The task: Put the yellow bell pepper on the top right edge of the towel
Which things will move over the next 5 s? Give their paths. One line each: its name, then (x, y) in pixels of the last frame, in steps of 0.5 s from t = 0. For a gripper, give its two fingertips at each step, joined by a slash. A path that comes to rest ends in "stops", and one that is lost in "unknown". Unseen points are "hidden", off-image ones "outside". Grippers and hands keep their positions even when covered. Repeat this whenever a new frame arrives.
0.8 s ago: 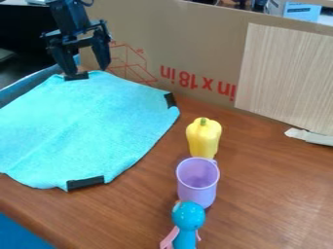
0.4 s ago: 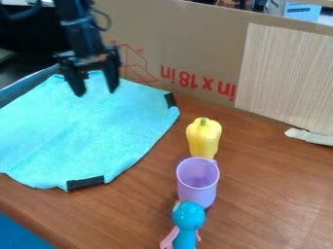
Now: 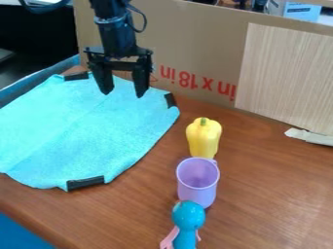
yellow bell pepper: (203, 137) (203, 137) (203, 137) (203, 137) (203, 137) (203, 137) (202, 137) (190, 132) (154, 112) (123, 91) (130, 83)
black robot gripper: (107, 94)/(140, 97) (124, 92)/(158, 97) (152, 95)/(186, 101) (171, 99)/(206, 106) (175, 109)/(210, 118) (176, 121)/(210, 132) (185, 126)/(203, 132) (177, 124)/(186, 126) (138, 104)/(146, 104) (106, 84)/(113, 82) (116, 76)/(123, 75)

